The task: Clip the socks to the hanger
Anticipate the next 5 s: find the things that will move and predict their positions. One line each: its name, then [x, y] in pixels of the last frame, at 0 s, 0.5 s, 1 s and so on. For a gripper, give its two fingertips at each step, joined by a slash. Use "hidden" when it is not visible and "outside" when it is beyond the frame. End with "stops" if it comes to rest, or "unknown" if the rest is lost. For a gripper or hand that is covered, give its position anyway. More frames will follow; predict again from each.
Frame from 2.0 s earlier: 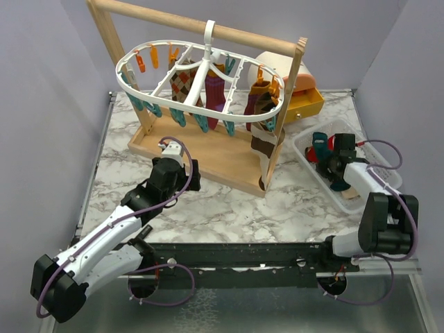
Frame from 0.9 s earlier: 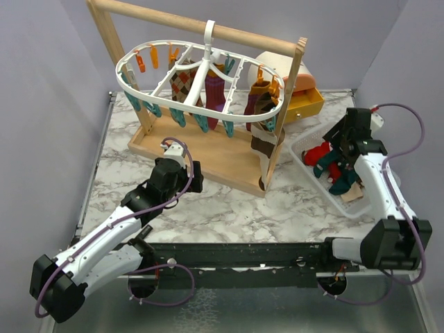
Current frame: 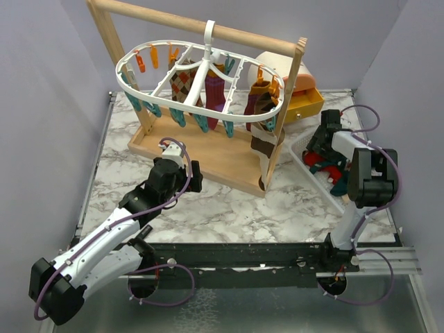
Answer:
brown and cream striped sock: [343, 189] [340, 182] [336, 162] [337, 152] [339, 156] [339, 156] [339, 156] [340, 156] [342, 155] [347, 142] [349, 132]
red sock with animal face: [318, 157] [320, 148] [328, 143] [332, 163] [332, 170] [331, 171] [331, 171] [332, 170] [335, 166] [340, 155] [341, 160]
dark teal sock: [334, 173] [330, 167] [329, 166] [327, 182] [324, 180] stops
robot's right gripper: [314, 153]/[328, 161] [323, 159]/[324, 159] [332, 131]/[332, 131] [333, 165]/[337, 171] [355, 143]/[367, 161] [338, 155]/[348, 171] [341, 162]/[349, 176] [348, 167]/[348, 167] [361, 128]/[362, 128] [365, 128]/[365, 129] [350, 139]/[351, 140]

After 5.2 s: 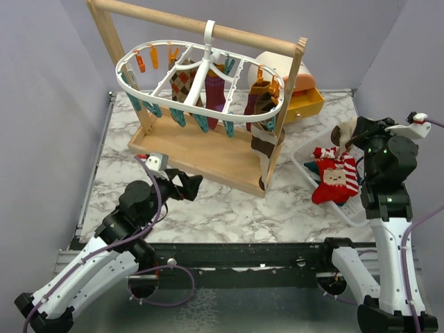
brown and cream striped sock: [345, 136] [332, 139] [316, 202] [302, 184] [293, 180] [289, 185] [288, 190] [289, 191] [257, 194] [244, 206] [252, 211]
robot's left gripper: [179, 169]/[202, 176] [195, 165]/[212, 182] [208, 167]/[214, 191] [202, 179]/[205, 203] [231, 174]/[231, 200] [269, 184]/[265, 220] [279, 175]/[278, 213] [287, 188]/[287, 189] [258, 176]/[258, 176] [245, 192]/[245, 192] [258, 201]/[258, 201]
robot's right gripper: [362, 118]/[363, 118] [345, 122]/[346, 122] [333, 177]/[334, 176] [315, 150]/[315, 149] [302, 169]/[302, 169] [296, 166]/[295, 166] [297, 172]/[297, 172] [299, 176]/[299, 175] [299, 184]/[289, 162] [285, 177]/[279, 163] [273, 165]/[269, 159]

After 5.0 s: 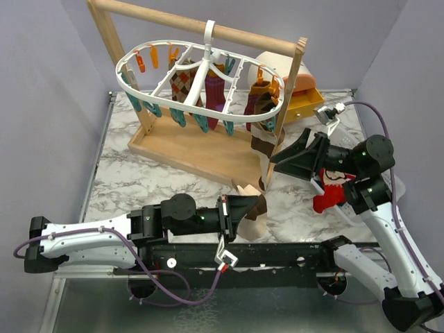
brown and cream striped sock: [251, 212] [260, 208] [263, 211] [268, 194] [271, 187] [270, 194] [269, 195] [266, 197] [263, 195] [247, 194] [211, 189]
robot's left gripper: [258, 200]/[258, 200] [267, 199]/[267, 199] [272, 200]/[272, 200] [266, 198]/[254, 204] [229, 170]/[244, 203] [251, 176]/[265, 207] [249, 162]/[258, 182] [256, 171]/[259, 188] [259, 176]/[260, 183] [245, 181]/[245, 181] [213, 176]/[213, 176]
robot's right gripper: [274, 165]/[270, 158] [262, 170]/[261, 168] [252, 178]/[252, 178] [260, 171]/[260, 171] [267, 164]/[267, 164] [268, 168]/[268, 168] [269, 173]/[269, 173] [267, 172]/[267, 172] [267, 172]/[267, 172] [269, 169]/[268, 153] [254, 143]/[260, 132]

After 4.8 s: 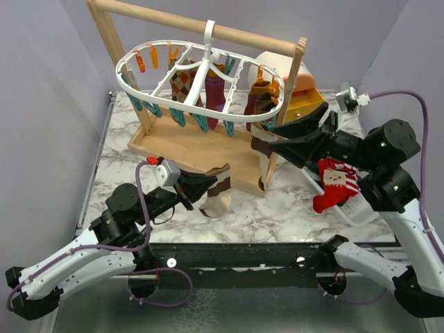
brown and cream striped sock: [217, 191] [209, 188] [205, 188] [208, 188] [209, 185] [212, 183] [216, 182] [217, 181] [213, 182] stops
robot's left gripper: [217, 176]/[217, 177] [209, 175]/[209, 175] [206, 174]/[206, 174] [207, 172]/[207, 172] [209, 170]/[209, 170] [213, 168]/[213, 168] [219, 166]/[219, 166] [218, 166]/[218, 166] [213, 166]/[213, 166] [210, 167]/[210, 167] [209, 168]/[209, 168]
robot's right gripper: [268, 142]/[271, 129] [220, 171]/[231, 159] [217, 149]/[239, 141] [217, 123]/[240, 120] [226, 118]/[239, 117] [248, 120]/[253, 120] [269, 119]/[274, 119] [244, 129]/[257, 126] [211, 137]/[231, 130] [226, 123]/[249, 122] [225, 129]/[245, 123]

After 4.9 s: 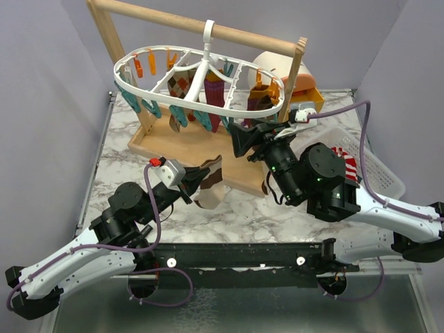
brown and cream striped sock: [210, 182] [210, 184] [209, 184] [209, 184] [212, 183] [217, 182] [219, 182] [218, 182] [218, 182] [217, 181] [213, 185]
robot's left gripper: [209, 168]/[210, 168] [209, 168]/[209, 168] [207, 169]/[207, 169] [208, 170]/[208, 170] [211, 169]/[211, 169] [219, 166]/[219, 166] [221, 166]/[221, 166] [219, 167]/[219, 167] [220, 167]/[220, 168] [219, 166]/[219, 166] [214, 167]/[214, 168]
robot's right gripper: [230, 123]/[250, 119] [212, 132]/[234, 127] [220, 123]/[244, 122] [222, 114]/[242, 114] [229, 113]/[238, 113] [245, 114]/[250, 114] [263, 118]/[268, 118] [258, 122]/[272, 120] [260, 118]/[279, 116] [239, 126]/[254, 121] [210, 143]/[222, 131]

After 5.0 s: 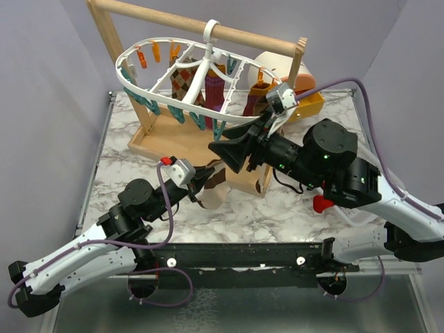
brown and cream striped sock: [213, 185] [210, 185] [208, 183] [209, 183] [210, 182] [212, 180] [214, 180] [216, 179] stops
robot's left gripper: [214, 167]/[214, 168] [211, 168]/[211, 168] [209, 167]/[209, 167] [210, 168]/[210, 168] [212, 166]/[212, 166] [213, 164]/[213, 164] [214, 164]/[214, 164] [218, 163]/[218, 163] stops
robot's right gripper: [210, 143]/[222, 131] [191, 139]/[209, 130] [193, 123]/[214, 119] [202, 112]/[221, 111] [209, 110]/[220, 110] [216, 105]/[232, 106] [227, 106]/[231, 106] [240, 109]/[242, 109] [260, 120]/[260, 119] [259, 121]/[267, 121] [256, 119]/[267, 119]

